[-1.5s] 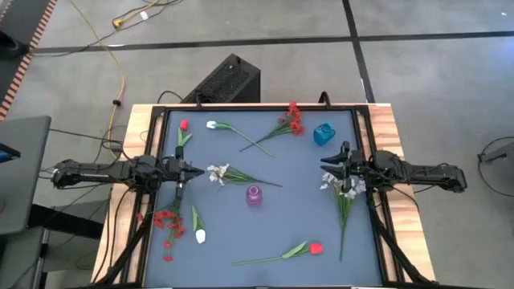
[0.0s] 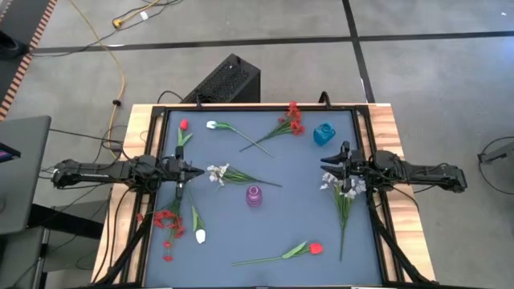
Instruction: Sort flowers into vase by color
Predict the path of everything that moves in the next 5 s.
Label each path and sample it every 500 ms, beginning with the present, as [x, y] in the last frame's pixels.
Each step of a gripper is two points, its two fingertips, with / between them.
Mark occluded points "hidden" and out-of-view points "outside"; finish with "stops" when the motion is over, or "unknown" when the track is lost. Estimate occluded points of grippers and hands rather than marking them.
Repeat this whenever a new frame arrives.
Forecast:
white blossom bunch: [343, 198] [343, 198] [343, 198] [343, 198] [343, 198] [343, 198] [343, 198] [343, 198] [343, 198] [338, 198] [312, 179]
robot's right gripper: [320, 166]/[321, 160] [320, 166]/[321, 160] [320, 166]/[321, 160] [324, 161]/[324, 154] [325, 150]/[326, 144] [321, 182]/[324, 177] [342, 208]/[349, 206] [347, 217]/[354, 215] [340, 219]/[352, 217] [336, 219]/[344, 218] [318, 201]/[319, 201]

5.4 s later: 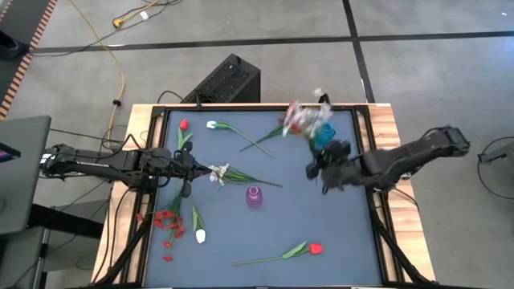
white blossom bunch: [310, 132] [322, 83] [340, 82] [337, 85] [335, 92] [329, 98] [337, 98] stops
robot's left gripper: [212, 171]/[212, 171] [212, 171]/[212, 171] [212, 171]/[212, 171] [212, 171]/[212, 171] [212, 171]/[212, 171] [212, 171]/[212, 171] [213, 167]/[213, 167] [222, 143]/[223, 146] [230, 126]/[230, 134] [237, 125]/[236, 131] [234, 130]/[233, 134]
robot's right gripper: [311, 149]/[311, 148] [320, 101]/[320, 101] [332, 97]/[332, 97] [333, 99]/[333, 98] [330, 109]/[333, 107] [333, 121]/[342, 116] [331, 147]/[337, 142] [324, 175]/[329, 168] [310, 195]/[315, 185] [305, 206]/[310, 195] [305, 211]/[308, 199]

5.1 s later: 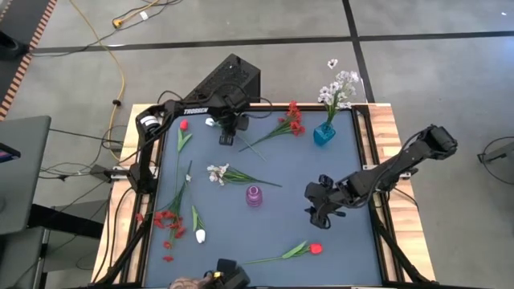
white tulip: [230, 132] [232, 136] [242, 144] [247, 158] [257, 168] [259, 170] [259, 171] [267, 189] [324, 146] [339, 130] [340, 124]
robot's left gripper: [232, 132]/[231, 135] [237, 134]/[237, 134] [245, 140]/[245, 140] [251, 160]/[251, 160] [262, 168]/[262, 168] [263, 167]/[263, 167] [263, 166]/[263, 168] [251, 140]/[252, 145] [237, 140]/[237, 145] [224, 137]/[224, 142] [231, 141]/[231, 146]
robot's right gripper: [305, 211]/[308, 199] [296, 215]/[299, 203] [281, 204]/[279, 189] [273, 170]/[273, 161] [272, 158]/[270, 152] [269, 156]/[267, 153] [266, 159]/[266, 159] [272, 178]/[272, 178] [311, 145]/[311, 144] [326, 126]/[326, 125] [325, 121]/[325, 120]

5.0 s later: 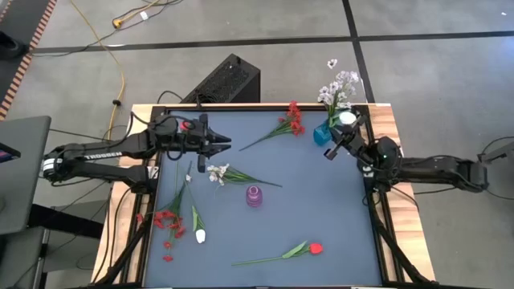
white tulip: [340, 124] [334, 121] [328, 117] [329, 113] [323, 121] [314, 113] stops
robot's left gripper: [231, 141]/[231, 146] [231, 144]/[231, 149] [231, 146]/[230, 151] [231, 147]/[230, 151] [230, 151]/[230, 155] [229, 154]/[228, 159] [223, 162]/[223, 166] [217, 171]/[217, 175] [224, 177]/[224, 181] stops
robot's right gripper: [325, 121]/[325, 120] [322, 118]/[322, 117] [318, 118]/[318, 117] [320, 115]/[322, 114] [319, 119]/[322, 116] [317, 123]/[325, 117] [314, 131]/[322, 122] [308, 168]/[309, 156] [289, 191]/[290, 181] [272, 186]/[274, 178] [271, 188]/[272, 183]

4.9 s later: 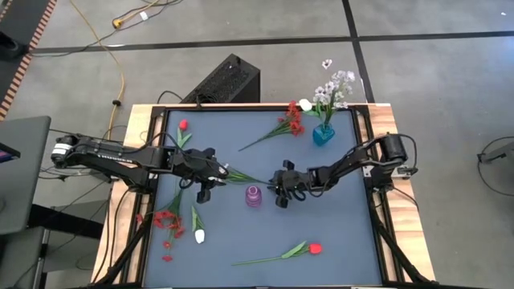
white blossom bunch: [234, 176] [243, 170] [241, 168] [240, 166] [239, 165] [240, 163] [241, 162] [245, 154] [254, 136] [254, 147] [267, 148]
robot's left gripper: [226, 180]/[226, 184] [229, 177]/[228, 182] [227, 168]/[226, 174] [226, 158]/[226, 164] [229, 159]/[228, 171] [222, 151]/[223, 160] [220, 158]/[221, 166] [220, 165]/[220, 166] [225, 149]/[225, 150] [240, 159]/[240, 160] [254, 163]/[254, 164]
robot's right gripper: [269, 188]/[271, 182] [279, 180]/[279, 179] [278, 156]/[278, 156] [260, 160]/[260, 160] [252, 162]/[252, 162] [263, 165]/[263, 164] [264, 174]/[265, 170] [265, 176]/[266, 171] [268, 181]/[269, 175] [261, 172]/[263, 163] [258, 171]/[260, 153]

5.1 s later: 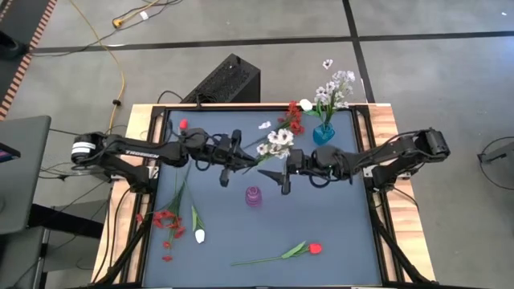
white blossom bunch: [271, 147] [290, 145] [310, 144] [331, 139] [357, 123] [355, 114] [343, 108] [334, 104] [332, 109] [332, 114] [332, 115]
robot's left gripper: [258, 163]/[258, 164] [265, 163]/[265, 164] [257, 159]/[255, 165] [236, 152]/[235, 160] [235, 150]/[235, 159] [235, 148]/[235, 157] [235, 148]/[235, 157] [235, 150]/[235, 158] [235, 150]/[235, 158] [235, 154]/[235, 162] [238, 175]/[238, 183]
robot's right gripper: [258, 170]/[260, 152] [259, 166]/[260, 156] [266, 160]/[266, 159] [315, 136]/[316, 135] [339, 122]/[340, 122] [337, 116]/[337, 115] [333, 113]/[334, 113] [327, 115]/[330, 113] [327, 124]/[337, 117] [336, 143]/[344, 134] [328, 171]/[333, 162]

